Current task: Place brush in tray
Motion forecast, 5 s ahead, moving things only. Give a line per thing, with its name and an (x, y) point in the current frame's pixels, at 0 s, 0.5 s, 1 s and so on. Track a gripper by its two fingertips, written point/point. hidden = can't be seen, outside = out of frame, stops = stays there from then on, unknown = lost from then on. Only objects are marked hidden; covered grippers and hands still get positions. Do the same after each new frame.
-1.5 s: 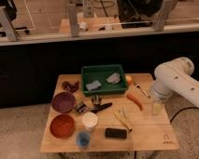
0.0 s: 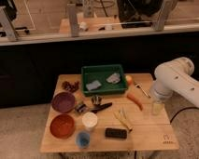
robot's right gripper: (154, 114)/(148, 92) (153, 114)/(147, 92) (137, 109)/(131, 88) (122, 108)/(116, 87) (122, 108)/(116, 87) (122, 108)/(115, 87) (112, 109)/(106, 88) (108, 113)/(102, 94) (111, 116)/(106, 97) (108, 115)/(103, 97) (106, 114)/(102, 97)

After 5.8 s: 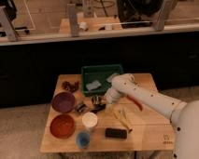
black-handled dish brush: (93, 108) (93, 108) (93, 108) (92, 107) (94, 106) (97, 103) (98, 99) (99, 95) (100, 91) (101, 87) (103, 85)
small metal cup: (96, 100) (96, 100) (96, 100) (96, 100) (96, 100) (97, 100) (98, 99) (99, 99) (100, 99) stops
robot's right gripper: (105, 113)/(102, 99) (104, 111)/(102, 102) (104, 111)/(102, 103) (103, 110)/(102, 105) (104, 109)/(103, 104) (108, 104)/(107, 99) (110, 99)/(108, 94) (110, 94)/(109, 89) (108, 85)/(108, 80) (109, 82)/(108, 77) (110, 81)/(109, 76)

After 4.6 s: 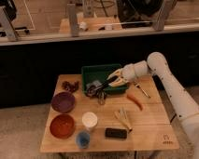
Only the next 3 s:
black-handled dish brush: (101, 87) (104, 85) (105, 80) (105, 74) (103, 70) (105, 70) (104, 77)
robot's right gripper: (109, 82)/(108, 77) (110, 81)/(109, 76) (109, 76)/(108, 71) (108, 71)/(108, 66) (106, 69)/(106, 63) (106, 75)/(108, 58) (108, 78)/(111, 60)

